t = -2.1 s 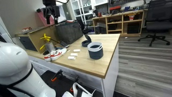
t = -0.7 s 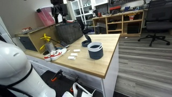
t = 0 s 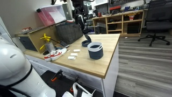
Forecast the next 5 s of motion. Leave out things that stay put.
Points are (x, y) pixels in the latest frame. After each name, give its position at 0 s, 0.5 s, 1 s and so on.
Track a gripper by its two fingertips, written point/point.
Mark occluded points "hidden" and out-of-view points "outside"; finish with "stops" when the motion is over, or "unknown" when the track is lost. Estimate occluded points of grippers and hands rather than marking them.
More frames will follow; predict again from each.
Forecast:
gripper: (85, 23)/(78, 24) (95, 25)/(87, 27) (96, 24)/(88, 26) (97, 29)/(90, 30) (99, 34)/(91, 35) (101, 40)/(93, 41) (101, 42)/(93, 44) (104, 42)/(96, 45) (104, 44)/(97, 47) (104, 44)/(97, 46) (105, 44)/(98, 46)

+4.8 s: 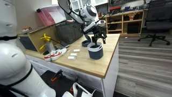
dark blue bin with white rim: (95, 51) (96, 51) (96, 51) (95, 52) (93, 54) (95, 57) (96, 58) stops
gripper: (104, 44)/(97, 46) (104, 46)/(97, 46) (100, 54)/(94, 52) (98, 56)/(92, 54) (96, 59)/(89, 56) (102, 62)/(93, 60) (105, 63)/(95, 61) (102, 58)/(93, 57) (101, 51)/(92, 50) (99, 47)/(91, 46) (100, 47)/(90, 46)

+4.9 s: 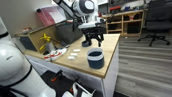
gripper: (100, 47)/(90, 46) (99, 50)/(91, 50) (100, 51)/(93, 51) (101, 52)/(94, 52) (100, 54)/(93, 54) (100, 54)/(94, 55) (100, 54)/(95, 55) (99, 54)/(93, 55) (96, 54)/(92, 55) (97, 56)/(92, 57) (99, 57)/(93, 58)

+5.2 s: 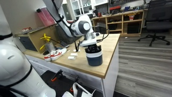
gripper: (99, 57)/(92, 58) (95, 58)/(93, 58) (93, 58)/(92, 58) (92, 52)/(92, 52) (91, 47)/(91, 47) (91, 52)/(91, 52) (92, 57)/(92, 57) (93, 58)/(93, 58) (96, 58)/(94, 58) (98, 58)/(92, 58) (98, 58)/(94, 58)

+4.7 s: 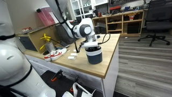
white roll: hidden hidden hidden (90, 49) (87, 44) (83, 42) (79, 46) (76, 50) (75, 51) stops
gripper: (98, 58)/(92, 58) (97, 58)/(95, 58) (96, 57)/(94, 58) (92, 48)/(90, 49) (90, 42)/(87, 42) (85, 41)/(83, 40) (81, 46)/(80, 45) (78, 51)/(77, 49) (77, 51)/(76, 49) (76, 51)/(76, 49) (75, 52)/(76, 49)

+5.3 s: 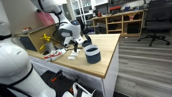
gripper: (76, 52)/(77, 47) (78, 50)/(76, 44) (81, 49)/(77, 46) (81, 42)/(76, 39) (85, 39)/(78, 38) (89, 38)/(82, 38) (95, 42)/(87, 43) (98, 46)/(89, 46) (99, 47)/(91, 47) (98, 47)/(89, 47) (97, 45)/(87, 45)

